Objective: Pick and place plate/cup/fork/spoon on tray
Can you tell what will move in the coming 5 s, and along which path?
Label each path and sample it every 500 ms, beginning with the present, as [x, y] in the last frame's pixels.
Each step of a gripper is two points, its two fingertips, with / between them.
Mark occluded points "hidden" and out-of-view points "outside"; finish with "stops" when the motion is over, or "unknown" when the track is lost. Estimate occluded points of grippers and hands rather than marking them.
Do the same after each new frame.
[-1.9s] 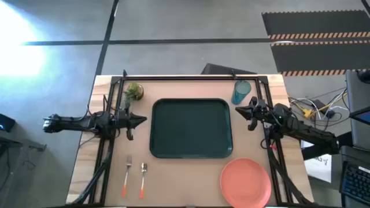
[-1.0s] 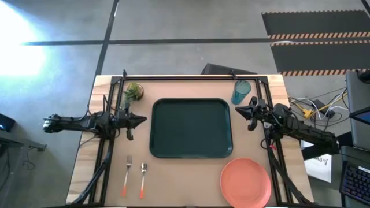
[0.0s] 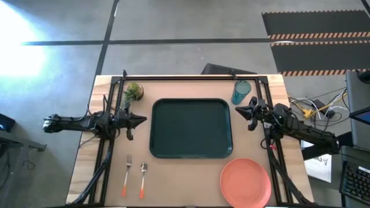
robot's left gripper: [146, 119]/[146, 119] [146, 119]/[146, 119] [143, 113]/[143, 113] [135, 108]/[135, 108] [117, 97]/[115, 104] [132, 97]/[132, 105] [142, 117]/[143, 123] [136, 136]/[138, 140] [127, 145]/[130, 149] [128, 148]/[131, 153] [125, 151]/[128, 156]
robot's right gripper: [236, 109]/[236, 109] [243, 106]/[243, 106] [253, 100]/[253, 100] [252, 100]/[252, 100] [252, 101]/[252, 101] [260, 96]/[260, 96] [256, 89]/[256, 89] [253, 91]/[253, 91] stops

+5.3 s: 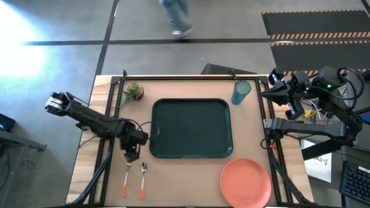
fork with orange handle: [127, 176] [127, 176] [127, 176] [127, 177] [127, 177] [127, 177] [131, 173] [139, 163] [147, 150] [154, 142] [160, 137]
robot's left gripper: [128, 153]/[131, 158] [127, 154]/[130, 159] [128, 154]/[130, 159] [130, 156]/[132, 161] [131, 157]/[133, 162] [132, 161]/[132, 162] [138, 155]/[138, 155] [143, 145]/[143, 145] [142, 131]/[142, 131] [155, 116]/[155, 116] [165, 122]/[165, 122]

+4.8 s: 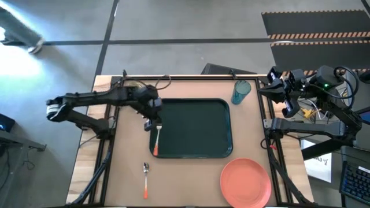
robot's left gripper: [161, 122]/[161, 122] [167, 120]/[167, 120] [164, 123]/[164, 123] [161, 125]/[161, 125] [161, 124]/[161, 124] [161, 122]/[161, 124] [161, 121]/[161, 123] [156, 121]/[157, 123] [141, 138]/[142, 140] [142, 156]/[143, 157] [144, 160]/[146, 164]

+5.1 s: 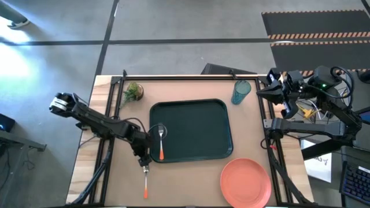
spoon with orange handle: [146, 180] [146, 181] [147, 182] [147, 182] [147, 183] [147, 183] [153, 175] [159, 165] [166, 149] [169, 140] [168, 142]
robot's left gripper: [145, 160]/[148, 165] [144, 161]/[147, 165] [142, 162]/[144, 167] [146, 164]/[148, 169] [147, 168]/[148, 173] [147, 169]/[148, 170] [149, 169]/[149, 169] [154, 146]/[154, 146] [168, 126]/[168, 126] [172, 128]/[172, 128] [168, 130]/[168, 130]

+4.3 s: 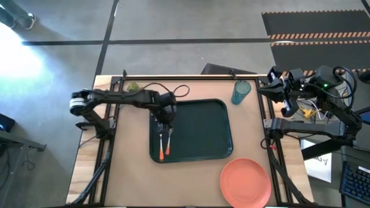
robot's left gripper: [170, 128]/[170, 128] [169, 129]/[169, 129] [168, 131]/[168, 131] [167, 132]/[167, 132] [167, 131]/[167, 132] [167, 131]/[167, 132] [167, 128]/[167, 129] [171, 114]/[171, 115] [148, 93]/[149, 95] [142, 91]/[143, 92] [145, 92]/[145, 93]
robot's right gripper: [249, 88]/[249, 88] [249, 89]/[249, 89] [249, 89]/[249, 89] [249, 89]/[249, 89] [249, 89]/[249, 89] [249, 89]/[249, 89] [249, 89]/[249, 89] [241, 95]/[241, 95] [238, 121]/[238, 121] [243, 148]/[243, 148] [241, 161]/[243, 157]

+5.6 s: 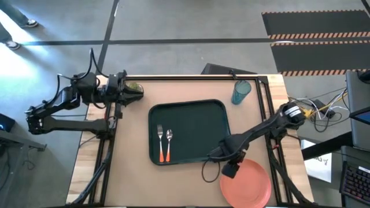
pink plate: [246, 184] [246, 184] [246, 184] [246, 184] [240, 185] [215, 177] [197, 145] [201, 130] [196, 137] [195, 138] [194, 139]
robot's left gripper: [142, 94]/[142, 95] [145, 94]/[145, 95] [151, 94]/[151, 96] [150, 93]/[150, 95] stops
robot's right gripper: [235, 169]/[237, 164] [236, 167]/[238, 163] [240, 163]/[242, 158] [237, 164]/[238, 160] [236, 166]/[237, 166] [222, 162]/[222, 162] [214, 126]/[214, 126] [217, 114]/[217, 114] [206, 123]/[206, 123] [203, 124]/[203, 124] [204, 123]/[204, 123]

